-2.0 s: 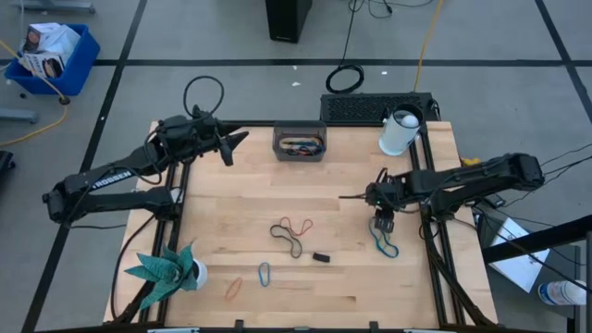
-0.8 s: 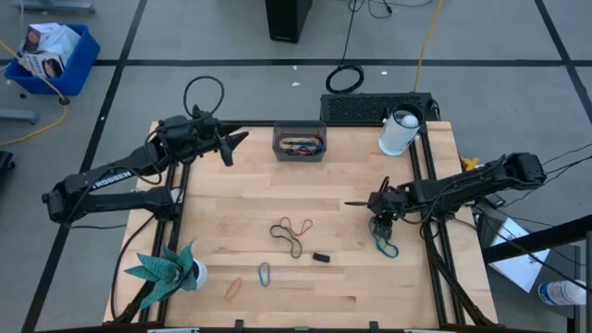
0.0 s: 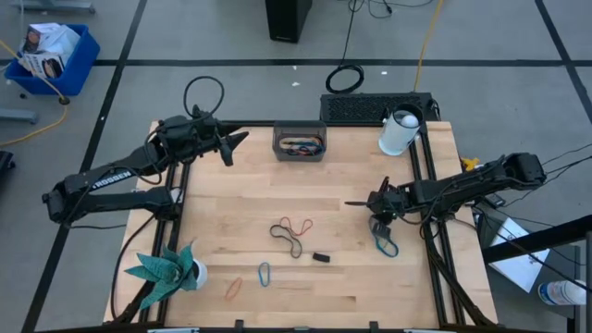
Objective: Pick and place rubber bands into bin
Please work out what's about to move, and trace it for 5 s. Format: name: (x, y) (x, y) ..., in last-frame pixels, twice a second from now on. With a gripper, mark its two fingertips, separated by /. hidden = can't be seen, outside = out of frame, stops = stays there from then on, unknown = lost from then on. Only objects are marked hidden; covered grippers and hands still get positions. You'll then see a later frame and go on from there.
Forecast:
large blue rubber band: (383, 239) (341, 200) (348, 168) (313, 143) (309, 140) (316, 149) stops
robot's right gripper: (374, 217)/(374, 217) (340, 191)/(340, 191) (344, 145)/(344, 145) (317, 116)/(317, 116) (306, 121)/(306, 121) (304, 131)/(304, 131) (304, 137)/(304, 137) (304, 140)/(304, 140) (301, 138)/(302, 136) (299, 140)/(303, 132) (315, 144)/(316, 134)

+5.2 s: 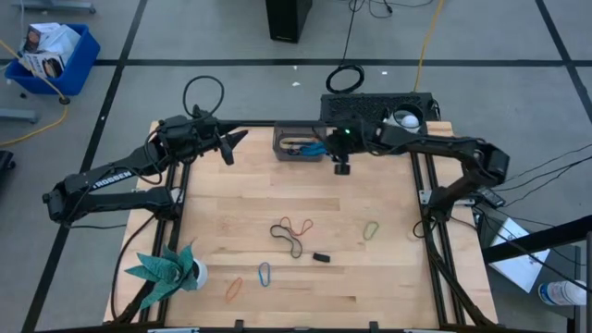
large blue rubber band: (314, 148) (314, 148) (315, 148) (313, 144) (309, 138) (294, 144) (297, 144) (299, 144) stops
robot's right gripper: (324, 152)/(325, 143) (330, 151)/(331, 144) (331, 147)/(332, 142) (328, 142)/(328, 142) (309, 120)/(309, 119) (298, 128)/(298, 128) (306, 137)/(306, 137) (307, 135)/(307, 135) (312, 131)/(312, 129) (312, 132)/(313, 126) (308, 132)/(311, 124)

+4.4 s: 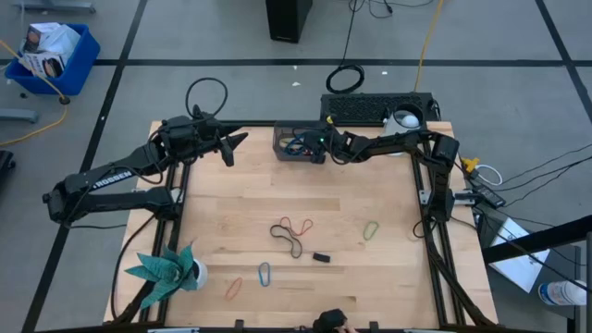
red rubber band: (296, 227) (296, 227) (296, 227) (296, 227) (296, 227) (296, 227) (296, 227) (302, 206) (311, 171) (318, 134) (309, 113)
robot's right gripper: (311, 133)/(312, 127) (310, 125)/(313, 118) (309, 159)/(310, 149) (308, 195)/(306, 186) (308, 221)/(306, 213) (307, 224)/(304, 218) (306, 221)/(306, 220) (307, 210)/(307, 210) (310, 162)/(310, 162) (331, 114)/(331, 114) (312, 87)/(312, 87)

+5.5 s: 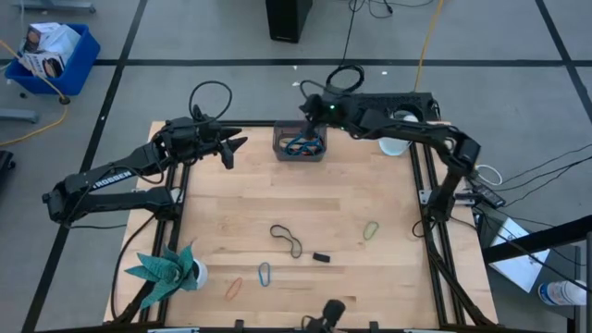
robot's right gripper: (301, 106)/(301, 106) (300, 125)/(300, 125) (303, 131)/(303, 130) (305, 127)/(309, 119) (346, 173)/(345, 162) (370, 211)/(368, 203) (371, 222)/(369, 214) (372, 224)/(369, 216) (375, 227)/(372, 220) (373, 224)/(373, 224) (357, 199)/(357, 198)

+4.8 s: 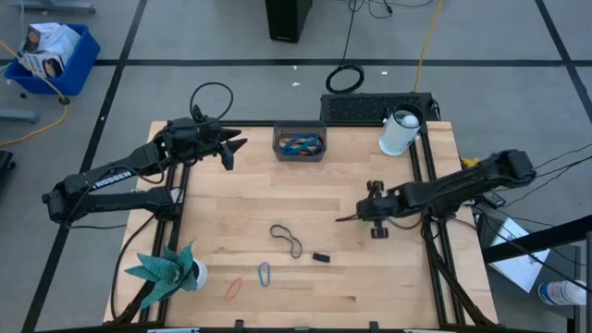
green rubber band: hidden (347, 178) (361, 127) (325, 110) (314, 124) (304, 137) (304, 145) (308, 148) stops
robot's left gripper: (241, 132)/(247, 139) (241, 132)/(247, 139) (241, 132)/(247, 139) (241, 132)/(247, 139) (241, 132)/(247, 139) (241, 133)/(246, 140) (241, 133)/(246, 140) (241, 133)/(246, 140) (241, 133)/(246, 140) (241, 132)/(247, 140) (257, 137)/(259, 148)
robot's right gripper: (364, 212)/(364, 212) (350, 171)/(350, 171) (366, 118)/(366, 118) (331, 100)/(331, 100) (308, 115)/(308, 115) (305, 132)/(305, 132) (310, 137)/(310, 137) (314, 143)/(314, 142) (305, 142)/(309, 135) (319, 121)/(325, 110) (352, 152)/(356, 141)

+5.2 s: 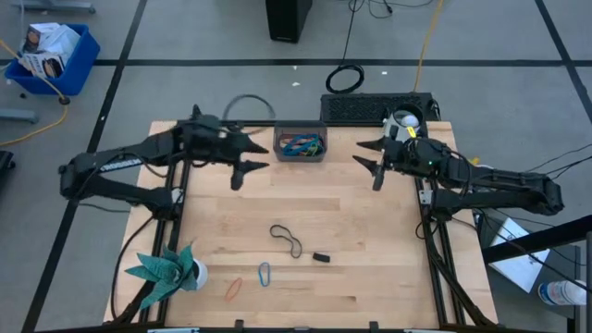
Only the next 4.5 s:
long black rubber band: (288, 240) (288, 240) (288, 240) (288, 240) (288, 240) (285, 233) (270, 201) (271, 158) (285, 124) (299, 133)
robot's left gripper: (268, 151)/(268, 164) (279, 195)/(276, 207) (282, 215)/(279, 226) (279, 220)/(276, 230) (278, 222)/(276, 229) (275, 224)/(275, 225) (271, 194)/(271, 195) (267, 140)/(267, 141) (278, 98)/(278, 98) (297, 110)/(297, 110)

